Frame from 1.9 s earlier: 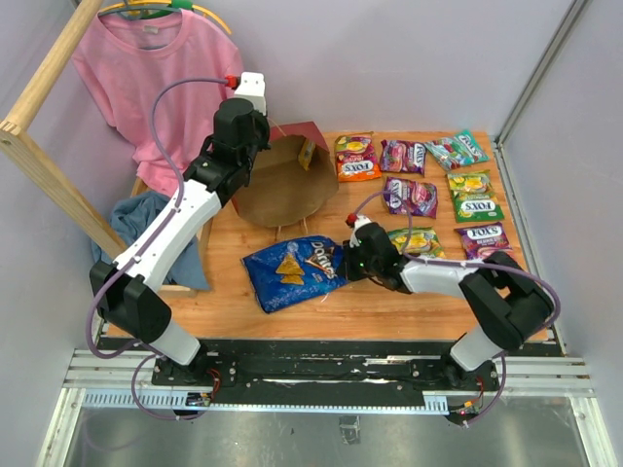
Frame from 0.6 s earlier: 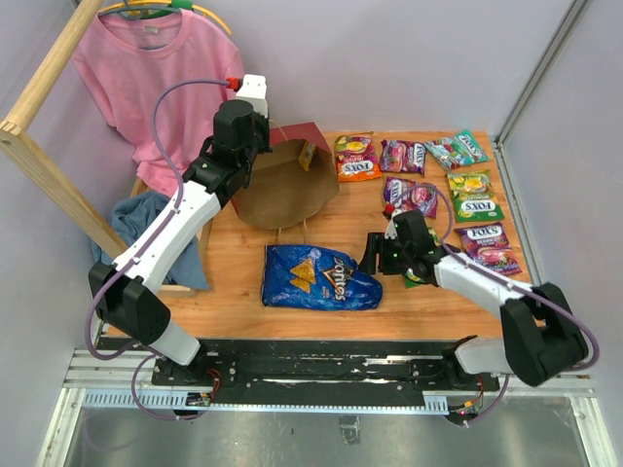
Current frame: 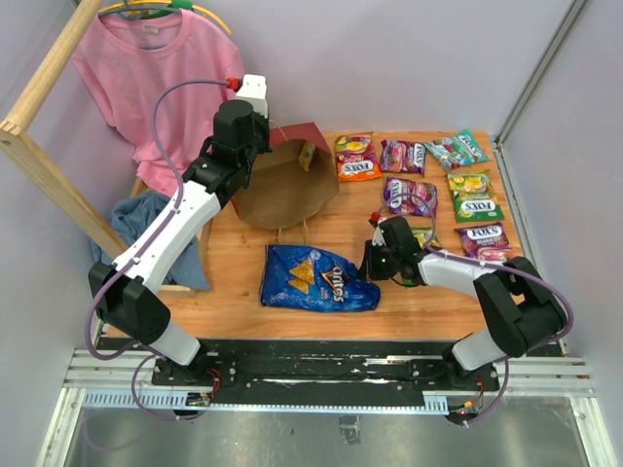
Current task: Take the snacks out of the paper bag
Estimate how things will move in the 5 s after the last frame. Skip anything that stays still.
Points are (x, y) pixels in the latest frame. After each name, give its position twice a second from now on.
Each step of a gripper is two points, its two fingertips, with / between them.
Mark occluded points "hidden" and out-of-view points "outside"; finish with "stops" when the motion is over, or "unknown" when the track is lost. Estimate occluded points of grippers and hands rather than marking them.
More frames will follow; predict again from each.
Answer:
blue Doritos bag: (317, 279) (323, 278) (328, 277) (330, 276) (330, 276) (330, 276) (330, 276) (331, 275) stops
robot's left gripper: (260, 126)/(263, 126) (261, 127)/(263, 127) (261, 127)/(263, 127) (261, 129)/(263, 130) (261, 130)/(263, 130) (246, 129)/(278, 132) (238, 129)/(275, 131) (307, 244)/(334, 257) (304, 261)/(330, 273) (302, 266)/(329, 274) (300, 266)/(327, 273)
robot's right gripper: (357, 276)/(358, 276) (353, 273)/(353, 273) (367, 266)/(368, 266) (360, 261)/(368, 258) (362, 265)/(367, 264) (358, 268)/(367, 266) (360, 268)/(361, 268) (366, 247)/(367, 247) (374, 247)/(375, 247) (382, 244)/(383, 244) (376, 225)/(387, 227)

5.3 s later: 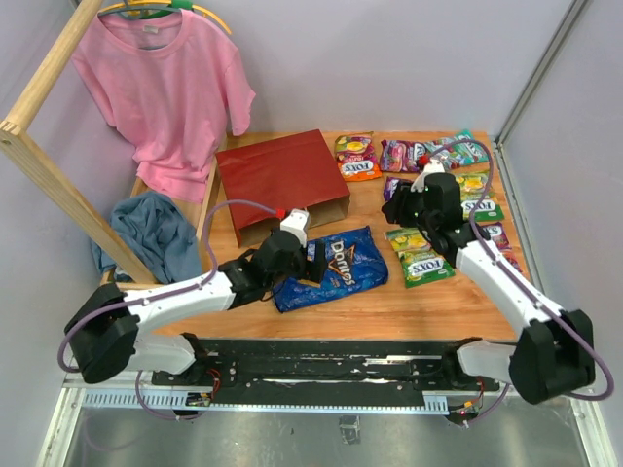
red paper bag: (283, 187) (283, 187) (283, 187) (283, 187) (283, 187) (283, 187) (283, 186) (289, 191) (296, 197) stops
robot's left gripper: (298, 254)/(327, 263) (280, 276)/(297, 279) (283, 274)/(299, 275) (276, 281)/(297, 282) (286, 213)/(321, 224) (282, 212)/(310, 228) (294, 208)/(294, 208) (328, 173)/(328, 173) (342, 164)/(342, 164) (337, 159)/(337, 159) (340, 166)/(340, 166)
robot's right gripper: (383, 208)/(394, 209) (361, 239)/(361, 239) (360, 249)/(360, 249) (364, 261)/(366, 261) (356, 253)/(369, 252) (356, 248)/(370, 246) (355, 249)/(369, 248) (347, 232)/(360, 232) (323, 206)/(333, 211) (311, 165)/(321, 171) (317, 174)/(332, 186)

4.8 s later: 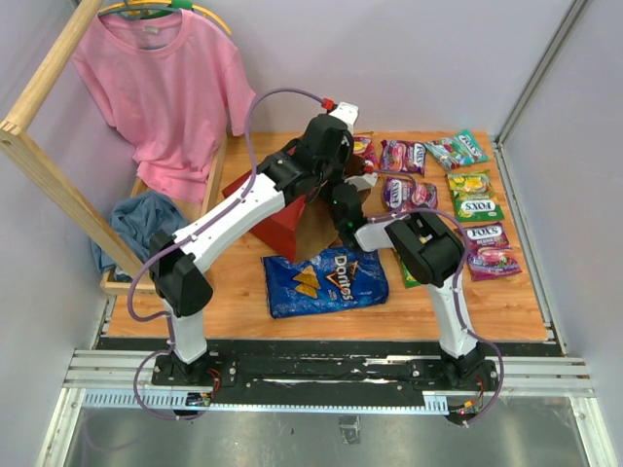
red paper bag: (296, 202) (297, 198) (296, 197) (296, 196) (301, 197) (305, 197) (300, 196) (276, 188) (274, 180) (263, 176) (256, 182)
yellow M&M's packet: hidden hidden hidden hidden hidden hidden hidden (304, 182) (334, 201) (373, 190) hidden
robot's left gripper: (340, 163)/(340, 163) (339, 164)/(339, 164) (339, 163)/(339, 163) (337, 159)/(337, 159) (335, 159)/(335, 159) (335, 160)/(335, 160) (328, 159)/(328, 159) (295, 147)/(295, 147) (272, 128)/(272, 128) (259, 126)/(259, 126) (255, 126)/(255, 126)
robot's right gripper: (313, 169)/(327, 179) (305, 191)/(320, 201) (302, 174)/(315, 185) (303, 174)/(314, 186) (301, 173)/(313, 186) (300, 173)/(309, 183) (310, 179)/(310, 180) (304, 185)/(304, 185) (338, 206)/(338, 206) (378, 195)/(379, 195) (356, 202)/(385, 185)

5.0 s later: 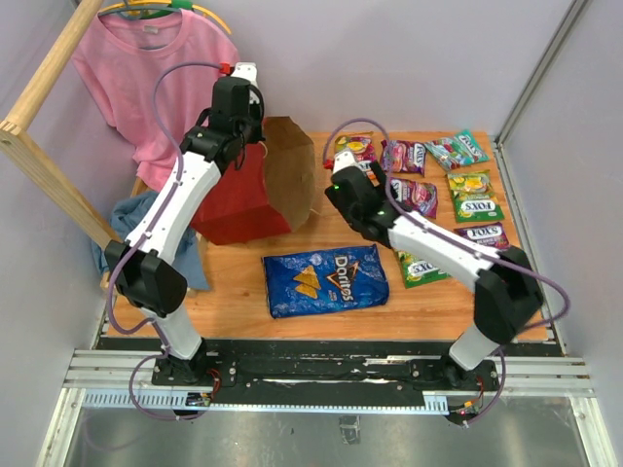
red paper bag: (256, 182) (257, 185) (257, 187) (258, 188) (260, 187) (262, 187) (269, 186) (279, 180) stops
robot's right gripper: (356, 201)/(385, 185) (368, 205)/(368, 205) (360, 216)/(361, 216) (360, 184)/(361, 184) (354, 211)/(354, 211) (362, 184)/(362, 184) (367, 231)/(367, 231) (364, 209)/(380, 213) (361, 197)/(374, 202) (355, 173)/(362, 178) (347, 166)/(347, 166)

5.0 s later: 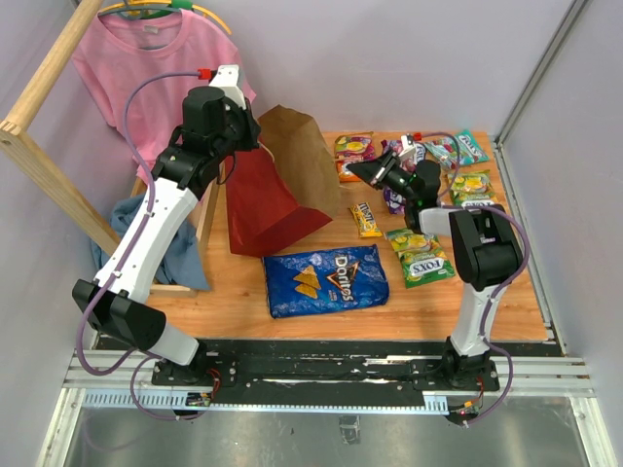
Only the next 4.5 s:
red paper bag: (280, 182) (298, 166) (303, 162) (301, 173) (294, 174) (289, 174) stops
robot's left gripper: (259, 127)/(259, 127) (262, 120)/(262, 120) (272, 119)/(272, 119) (273, 121)/(275, 121) (251, 117)/(281, 118) (210, 130)/(249, 131) (190, 172)/(228, 168) (203, 191)/(235, 181) stops
robot's right gripper: (347, 166)/(347, 166) (336, 127)/(336, 127) (331, 119)/(331, 119) (329, 128)/(330, 128) (328, 121)/(337, 123) (350, 119)/(375, 110) (386, 175)/(415, 173) (420, 180)/(453, 186) stops

